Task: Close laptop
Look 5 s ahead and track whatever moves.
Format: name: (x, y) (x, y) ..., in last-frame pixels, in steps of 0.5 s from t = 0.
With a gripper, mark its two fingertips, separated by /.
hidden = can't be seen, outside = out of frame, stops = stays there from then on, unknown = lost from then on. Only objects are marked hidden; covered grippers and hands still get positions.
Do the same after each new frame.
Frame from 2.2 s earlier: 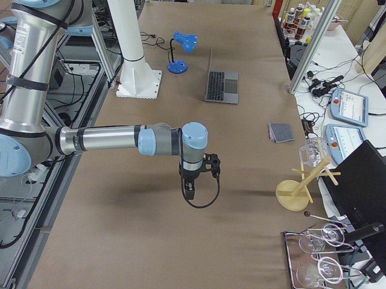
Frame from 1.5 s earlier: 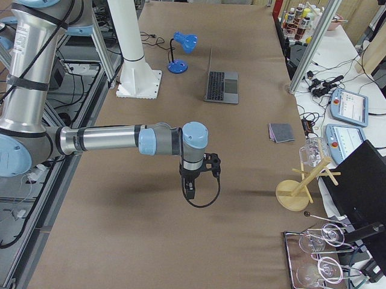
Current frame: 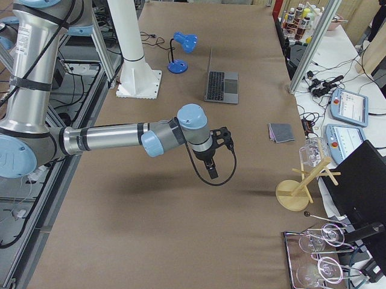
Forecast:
robot's left gripper: outside outside (224, 8)/(220, 8) (218, 21)/(215, 19) (213, 30)/(210, 29) (208, 36)/(207, 35) (204, 42)/(204, 42) (202, 47)/(202, 47) (204, 51)/(204, 51) (205, 53)/(205, 53) (207, 54)/(207, 54)
robot's right gripper: (208, 158)/(215, 176) (211, 141)/(214, 158) (207, 119)/(208, 136) (196, 98)/(194, 114) (192, 81)/(188, 94) (188, 74)/(186, 79) (190, 73)/(190, 73) (194, 71)/(194, 71) (200, 74)/(200, 74) (205, 74)/(205, 74) (210, 75)/(210, 75)

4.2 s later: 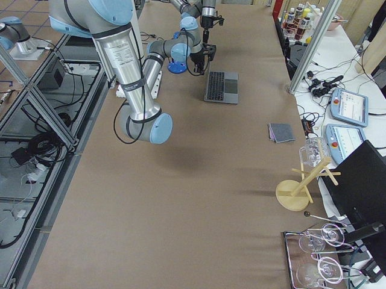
robot's left gripper: (204, 52)/(204, 52) (205, 54)/(205, 54) (210, 54)/(210, 54) (215, 56)/(215, 56) (223, 60)/(223, 60) (228, 63)/(228, 63) (232, 67)/(232, 67) (231, 72)/(231, 72) (231, 73)/(231, 73) (230, 70)/(230, 70) (230, 54)/(229, 55)
robot's right gripper: (203, 75)/(203, 75) (207, 74)/(207, 74) (212, 76)/(212, 76) (217, 78)/(217, 78) (221, 82)/(221, 82) (224, 85)/(224, 85) (226, 90)/(226, 90) (228, 95)/(228, 95) (228, 95)/(228, 95) (231, 93)/(231, 93) (234, 95)/(233, 100)

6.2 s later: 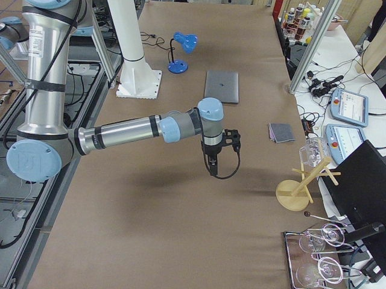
robot's left gripper: (231, 1)/(228, 6) outside/(223, 3) outside/(219, 4) outside/(218, 3) outside/(216, 2) stops
robot's right gripper: (212, 156)/(214, 174) (193, 182)/(194, 203) (185, 195)/(185, 217) (185, 196)/(186, 218) (186, 195)/(186, 216) (185, 192)/(185, 214) (182, 192)/(182, 213) (181, 191)/(180, 213) (180, 190)/(179, 212) stops

